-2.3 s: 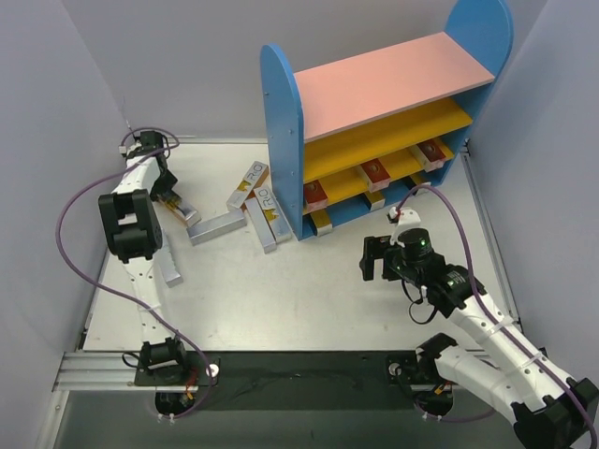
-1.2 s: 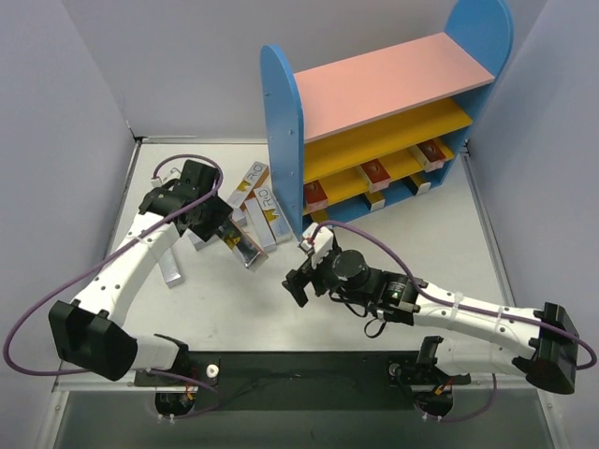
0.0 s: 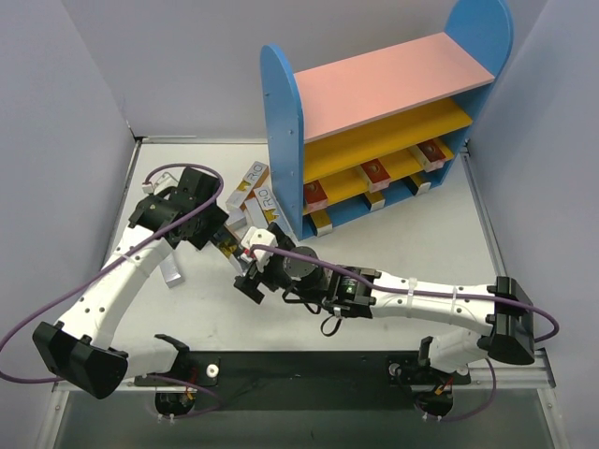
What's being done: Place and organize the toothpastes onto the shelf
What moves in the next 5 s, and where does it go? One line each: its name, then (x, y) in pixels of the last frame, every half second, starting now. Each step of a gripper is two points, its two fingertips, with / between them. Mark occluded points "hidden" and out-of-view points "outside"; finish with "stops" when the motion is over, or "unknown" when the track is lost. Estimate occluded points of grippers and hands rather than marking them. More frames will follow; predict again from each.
silver and orange toothpaste box: (232, 250) (232, 250) (232, 251) (266, 261) (300, 271) (340, 251) (370, 180) (359, 139) (344, 146) (337, 153) (326, 158)
robot's left gripper: (209, 237)/(223, 221) (206, 231)/(221, 217) (204, 226)/(220, 212) (192, 216)/(216, 195) (174, 212)/(201, 197) (196, 227)/(225, 223) (216, 240)/(244, 244) (220, 243)/(248, 249) stops
robot's right gripper: (236, 278)/(255, 246) (235, 283)/(252, 256) (238, 275)/(251, 256) (243, 272)/(255, 257) (271, 275)/(282, 262) (346, 220)/(362, 213) (394, 143)/(412, 141) (373, 108)/(391, 105) (362, 137)/(377, 132) (346, 161)/(360, 156) (327, 169)/(340, 163)

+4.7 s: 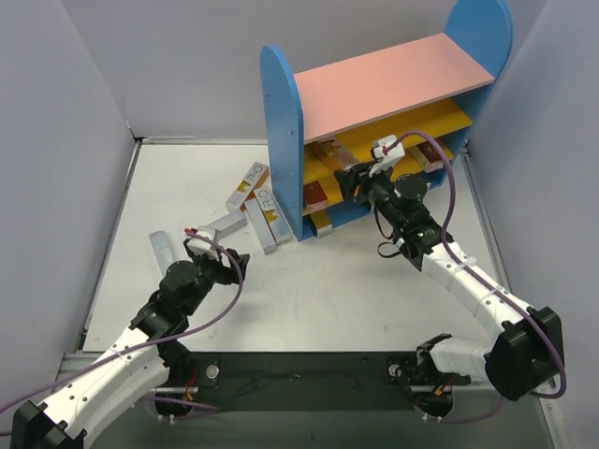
silver and orange toothpaste box: (334, 156) (319, 160) (318, 160) stops
silver and orange toothpaste box: (248, 186) (248, 186) (248, 186) (248, 186) (248, 186) (248, 186) (248, 186) (247, 187) (243, 190) (233, 209) (228, 224)
plain silver toothpaste box: (217, 227) (217, 227) (217, 227) (217, 227) (217, 227) (217, 227) (217, 229) (217, 229) (218, 230) (217, 246) (215, 259)
robot's left gripper: (222, 246)/(249, 253) (220, 246)/(248, 252) (220, 246)/(247, 252) (220, 246)/(247, 252) (221, 244)/(249, 250) (216, 210)/(243, 210) (221, 167)/(247, 165) (238, 171)/(261, 169) (241, 167)/(259, 164) (221, 198)/(228, 194) (207, 203)/(229, 192)
robot's right gripper: (337, 171)/(350, 165) (314, 174)/(329, 166) (307, 181)/(329, 169) (304, 184)/(324, 172) (306, 186)/(328, 171) (347, 202)/(379, 189) (379, 247)/(413, 240) (385, 262)/(419, 258) (384, 262)/(417, 260) (383, 259)/(416, 257) (381, 255)/(415, 254)

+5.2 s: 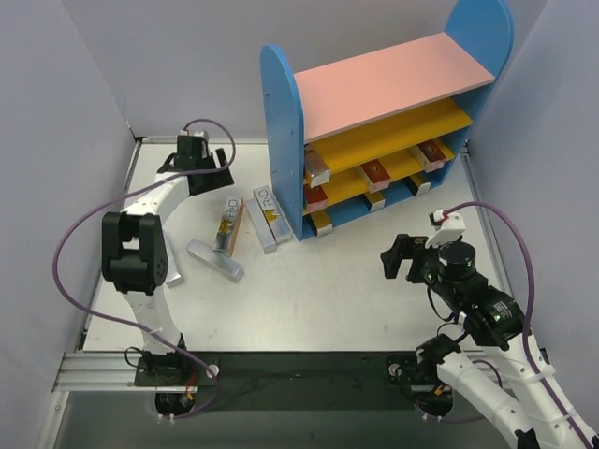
silver and orange toothpaste box: (228, 225) (228, 225) (226, 226) (227, 228) (254, 234) (270, 238) (276, 238) (278, 237) (291, 236) (350, 228) (379, 199)
robot's left gripper: (209, 188)/(233, 181) (224, 203)/(246, 202) (221, 206)/(237, 203) (205, 205)/(220, 195) (228, 224)/(239, 208) (242, 229)/(250, 210) (249, 230)/(257, 211) (250, 226)/(258, 208) (235, 210)/(251, 186) (202, 201)/(228, 189) (204, 212)/(233, 208)
robot's right gripper: (382, 254)/(415, 253) (385, 254)/(418, 254) (384, 256)/(417, 256) (356, 263)/(385, 258) (311, 257)/(334, 249) (292, 249)/(307, 244) (284, 253)/(298, 250) (289, 251)/(295, 250) (304, 253)/(311, 252) (360, 248)/(368, 249) (391, 219)/(400, 222)

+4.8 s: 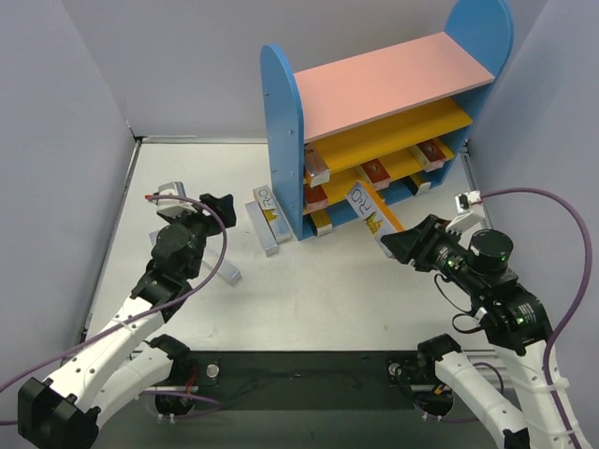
silver and orange toothpaste box: (376, 218) (383, 177) (380, 150) (373, 141) (371, 141) (373, 146) (373, 146) (375, 146) (374, 144) (371, 143) (369, 141)
robot's left gripper: (201, 202)/(230, 194) (205, 222)/(235, 220) (204, 230)/(235, 231) stops
robot's right gripper: (383, 237)/(392, 239) (390, 194)/(398, 200) (387, 152)/(390, 161) (371, 138)/(373, 148) (367, 129)/(370, 151) (369, 144)/(378, 167) (371, 154)/(387, 172) (380, 161)/(404, 164) (371, 166)/(394, 160) (375, 160)/(389, 155) (367, 159)/(384, 153)

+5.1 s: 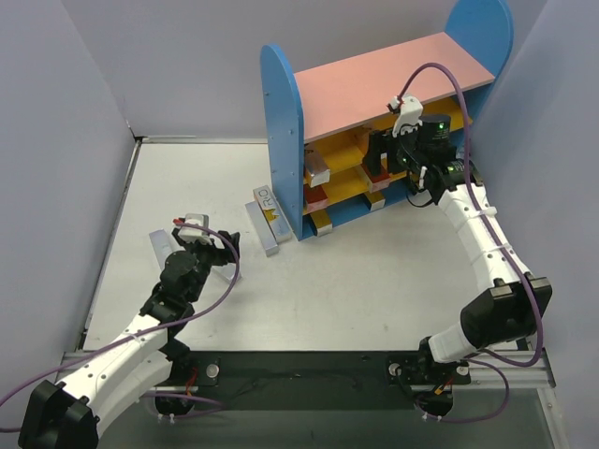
silver and orange toothpaste box: (272, 213) (272, 213) (272, 213) (272, 214) (271, 219) (256, 245) (264, 239) (279, 238) (290, 240) (292, 236) (295, 232)
plain silver toothpaste box: (262, 228) (262, 228) (262, 228) (262, 228) (259, 231) (243, 255) stops
robot's left gripper: (209, 230)/(238, 232) (217, 203)/(245, 200) (231, 175)/(256, 167) (244, 188)/(267, 179) (249, 202)/(266, 194) (233, 227)/(248, 220) (237, 216)/(253, 205) (252, 218)/(267, 206) (263, 217)/(278, 204) (265, 213)/(279, 200) (266, 211)/(280, 198)
robot's right gripper: (364, 159)/(387, 152) (390, 181)/(427, 175) (407, 224)/(445, 223) (416, 243)/(455, 243) (418, 250)/(457, 251) (412, 252)/(450, 252) (384, 262)/(413, 261) (347, 258)/(368, 254) (307, 265)/(326, 258) (304, 256)/(325, 255) (302, 257)/(321, 257)

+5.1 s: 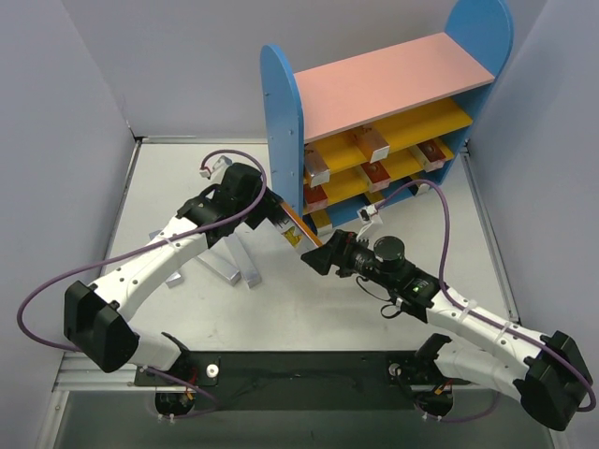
silver and orange toothpaste box: (296, 231) (302, 231) (314, 235) (368, 206) (421, 174) (433, 143) (434, 125) (433, 121) (435, 125) stops
robot's left gripper: (268, 212)/(281, 198) (272, 214)/(284, 198) (258, 210)/(276, 186) (215, 200)/(243, 189) (194, 217)/(228, 214) (194, 226)/(229, 228) (195, 224)/(230, 227) (190, 223)/(225, 224) stops
robot's right gripper: (302, 257)/(320, 256) (306, 254)/(314, 253) (320, 263)/(327, 261) (375, 238)/(383, 239) (422, 206)/(430, 213) (435, 149)/(442, 159) (426, 128)/(430, 138) (426, 116)/(428, 128) (428, 116)/(432, 143) (429, 124)/(438, 151) (433, 129)/(447, 156)

